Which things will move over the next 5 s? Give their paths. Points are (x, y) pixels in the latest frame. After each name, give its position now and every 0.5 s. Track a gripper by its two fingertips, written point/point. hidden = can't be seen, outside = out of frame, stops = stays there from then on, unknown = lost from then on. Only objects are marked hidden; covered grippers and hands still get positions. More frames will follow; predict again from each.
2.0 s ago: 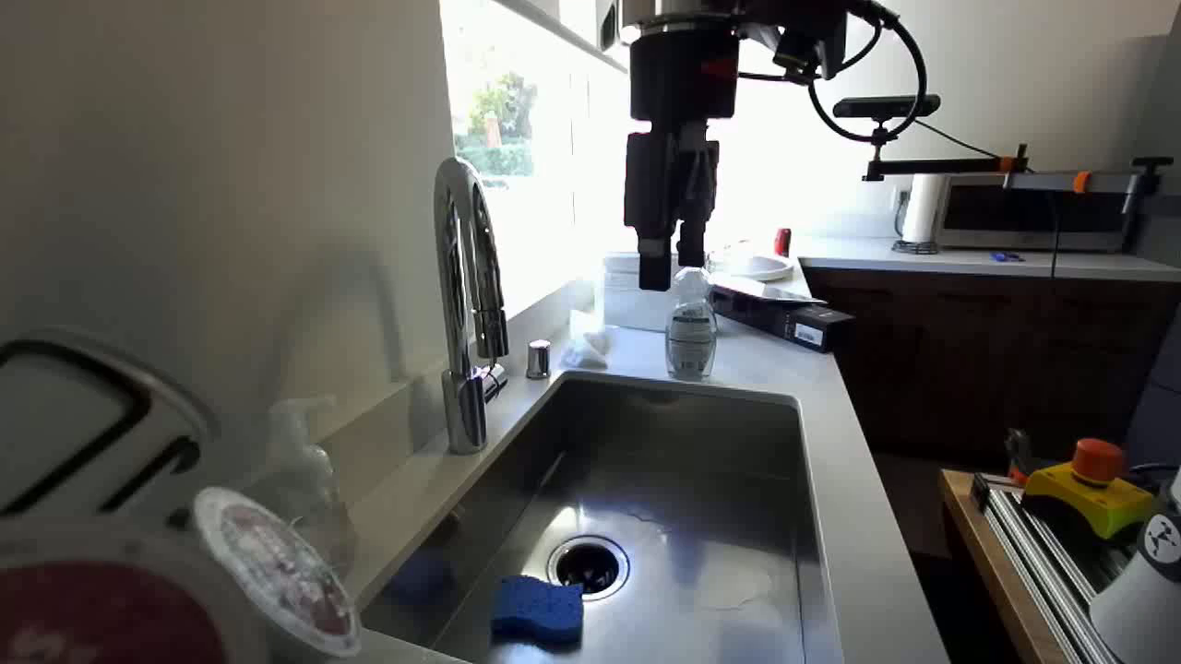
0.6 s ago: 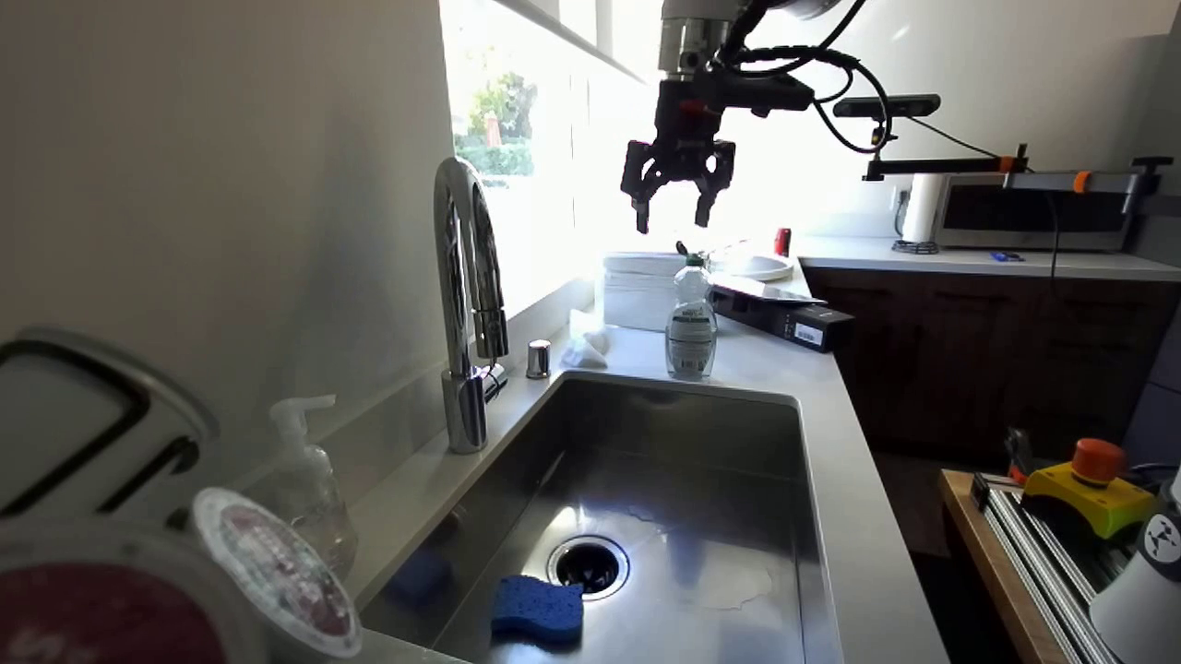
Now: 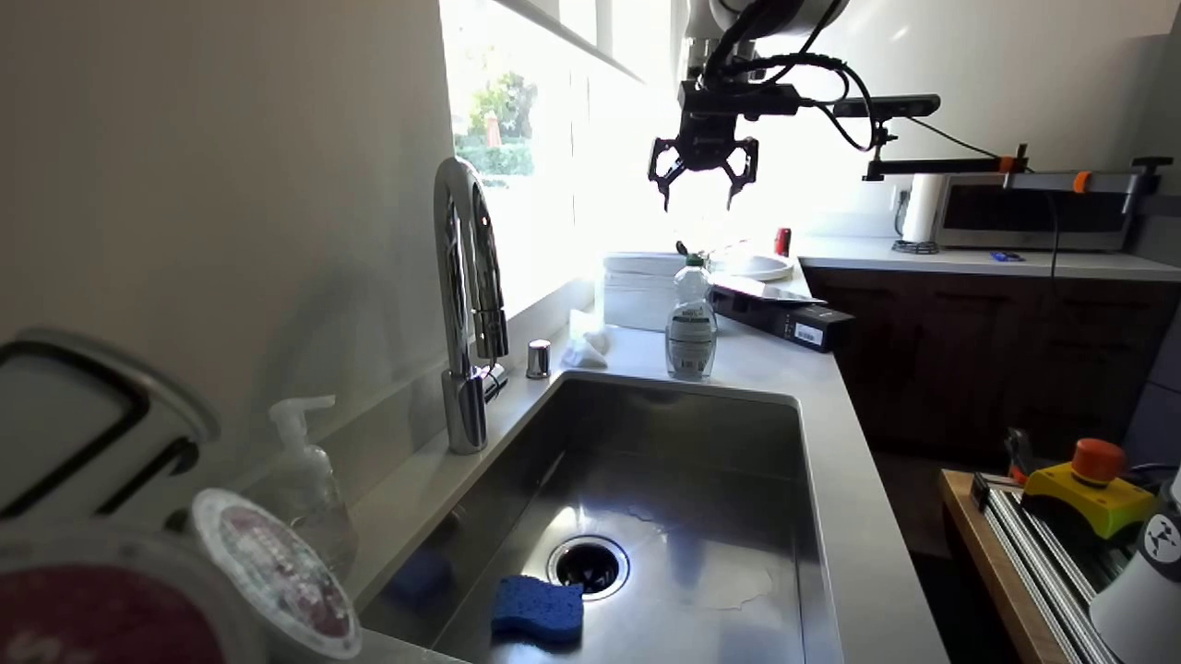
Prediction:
gripper: (725, 212)/(668, 212) (747, 210)/(692, 207) (746, 210)/(691, 207) (746, 211)/(692, 209) (742, 215)/(690, 218) (729, 220)/(679, 224) (723, 238)/(675, 243) (727, 252)/(680, 259) (734, 266)/(686, 275) (746, 275)/(698, 286) (742, 285)/(694, 293)

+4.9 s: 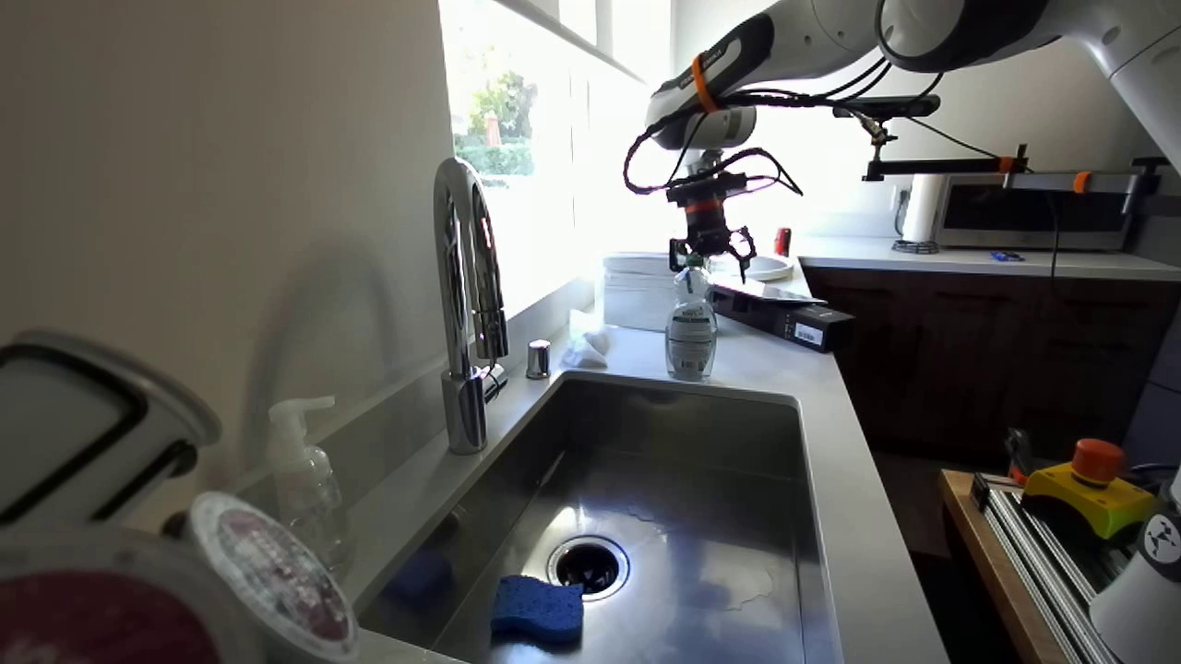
gripper: (744, 283)/(696, 292) (737, 288)/(689, 294) (731, 291)/(683, 295) (729, 292)/(681, 297) (724, 294)/(676, 298) (721, 294)/(673, 298) (721, 294)/(674, 298) (721, 302)/(674, 303) (717, 307)/(671, 307) stops

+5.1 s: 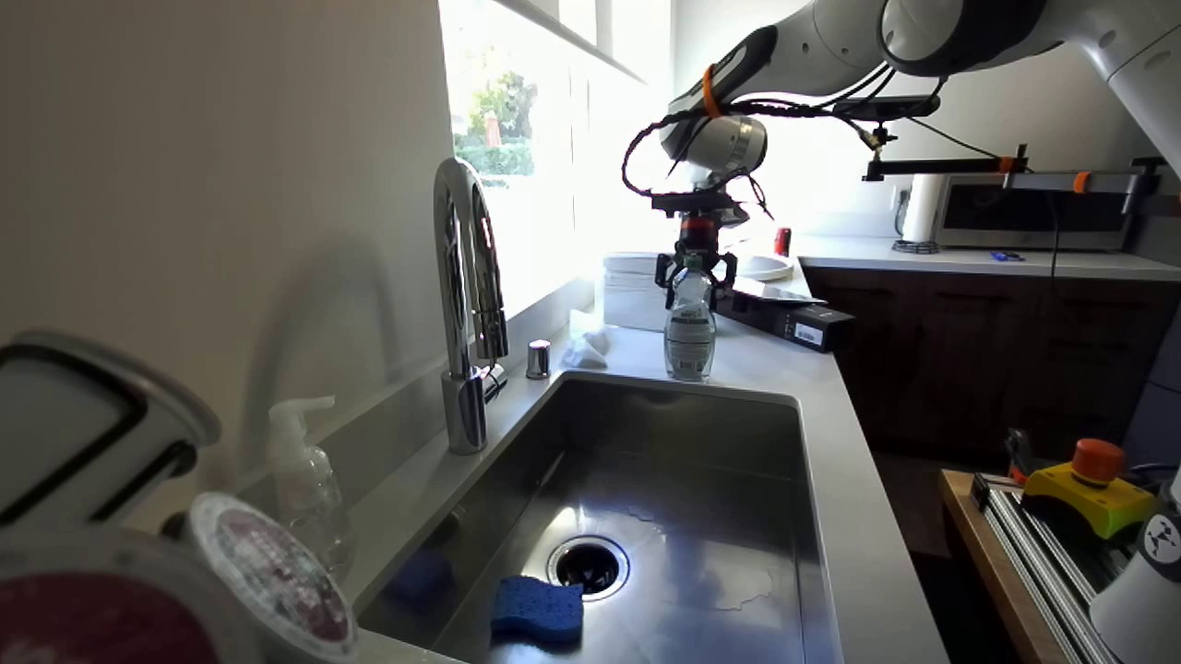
clear dish soap bottle: (690, 325) (685, 321) (675, 309) (674, 301) (680, 310) stops
gripper: (713, 311)/(674, 310) (709, 308)/(670, 306) (698, 300)/(661, 296) (697, 290)/(660, 285) (698, 271)/(658, 267) (706, 280)/(661, 276) (712, 257)/(662, 252) (722, 252)/(672, 246) (726, 274)/(678, 269) (725, 275)/(677, 272) (715, 293)/(672, 291)

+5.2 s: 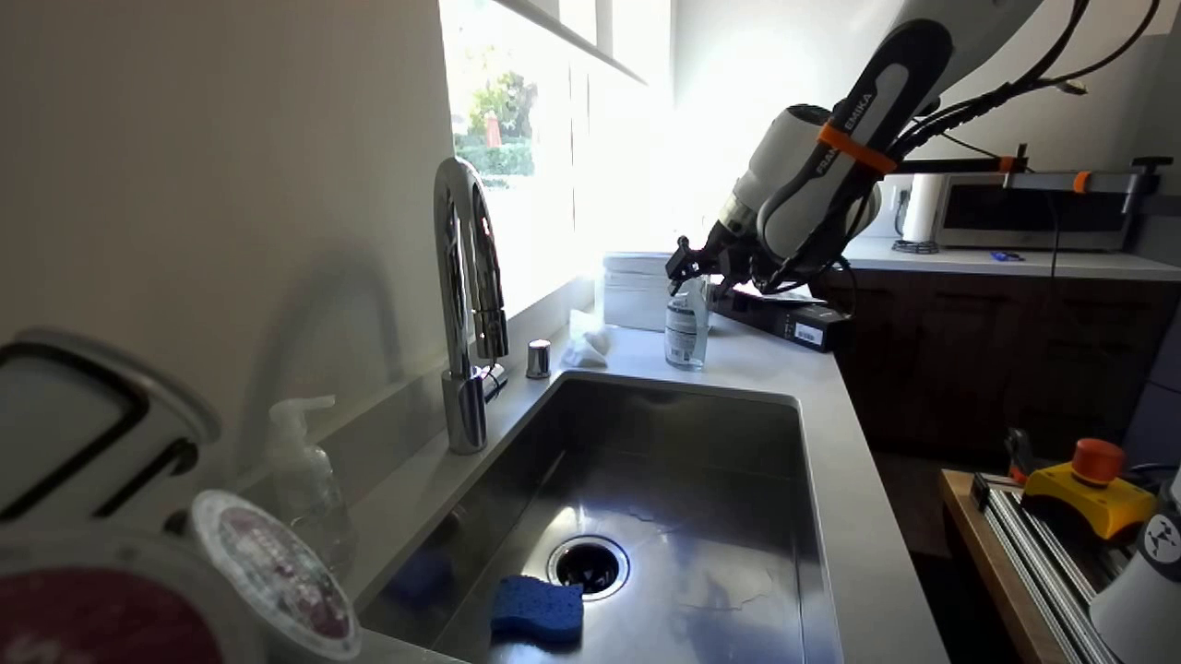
clear dish soap bottle: (685, 315) (685, 315) (683, 315) (670, 314) (665, 312) (659, 305) (655, 290) (655, 278) stops
gripper: (714, 294)/(672, 292) (721, 294)/(681, 294) (702, 301)/(664, 300) (678, 307)/(654, 306) (673, 306)/(652, 307) (665, 297)/(648, 304) (656, 278)/(645, 293) (653, 262)/(648, 282) (653, 264)/(649, 285) (655, 270)/(658, 293) (659, 265)/(668, 290)

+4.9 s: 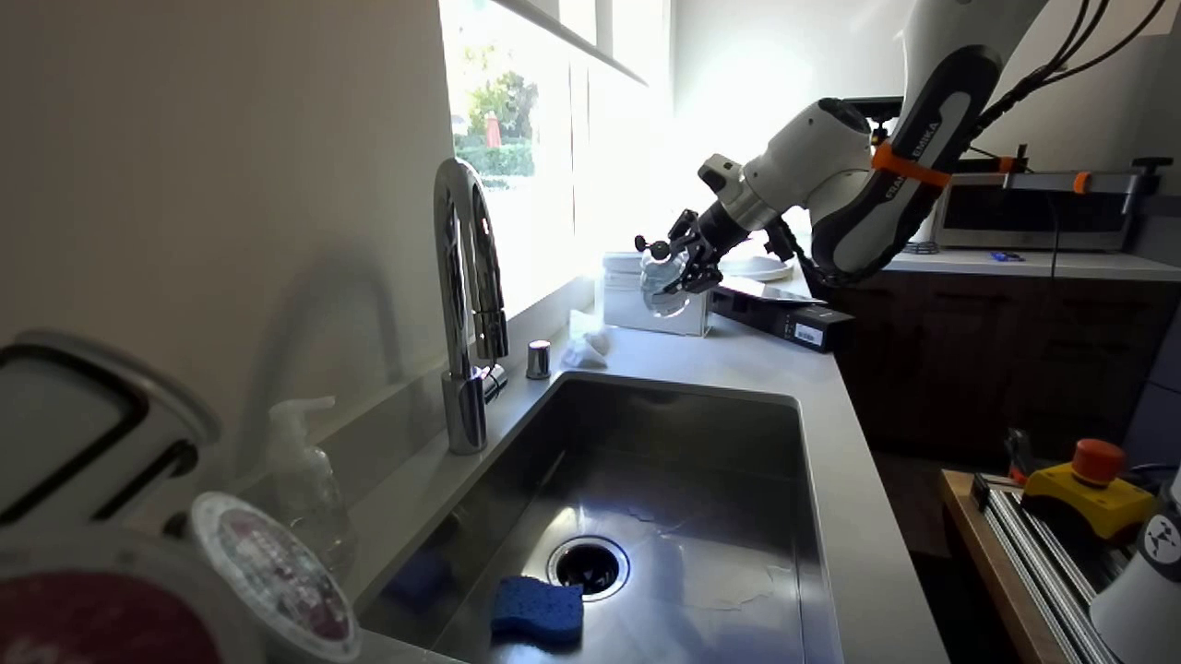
clear dish soap bottle: (662, 282) (661, 274) (662, 265) (662, 251) (659, 241) (658, 229) (655, 206) (656, 195) (657, 210) (658, 238) (654, 253)
gripper: (659, 267)/(667, 291) (654, 258)/(667, 284) (652, 255)/(670, 279) (650, 247)/(672, 269) (644, 228)/(666, 250) (643, 230)/(665, 252) (640, 202)/(661, 226) (636, 188)/(658, 211) (634, 196)/(658, 218) (637, 229)/(660, 251) (641, 242)/(663, 264)

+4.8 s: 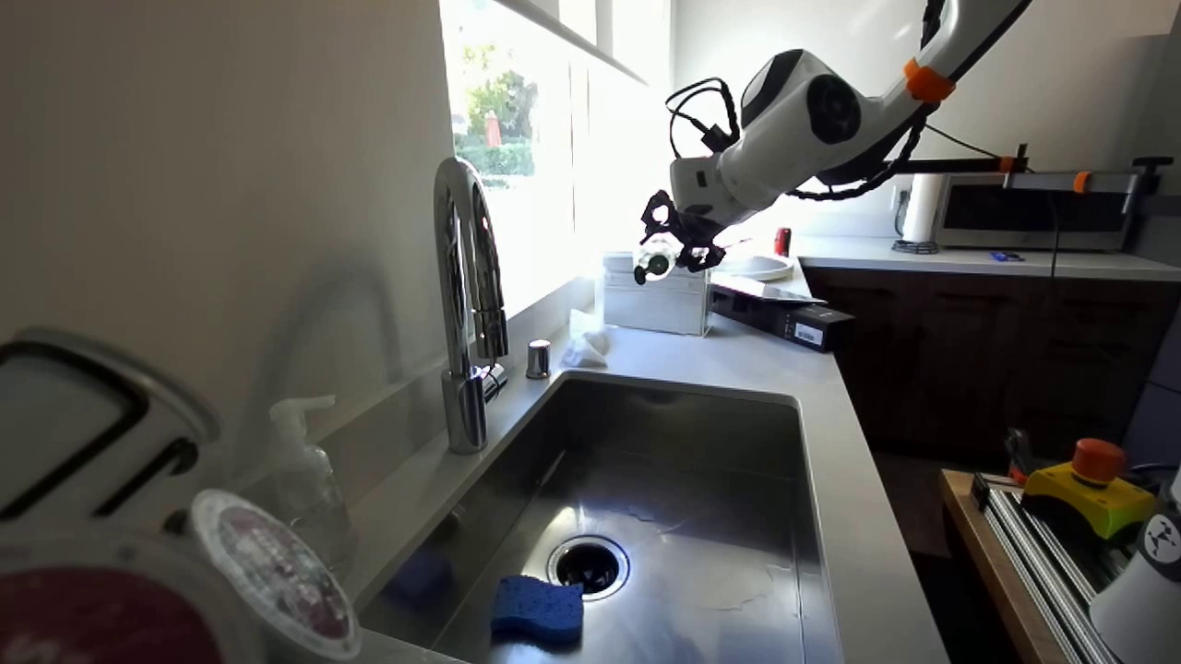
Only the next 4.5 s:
clear dish soap bottle: (659, 255) (648, 250) (636, 246) (630, 240) (627, 238) (645, 247) (656, 261) (667, 275) (675, 287) (681, 297)
gripper: (642, 242)/(664, 264) (635, 240)/(657, 262) (620, 229)/(642, 253) (613, 223)/(635, 247) (610, 220)/(632, 243) (627, 231)/(649, 253) (653, 259)/(675, 281) (657, 270)/(679, 292) (667, 286)/(688, 308) (676, 291)/(695, 312)

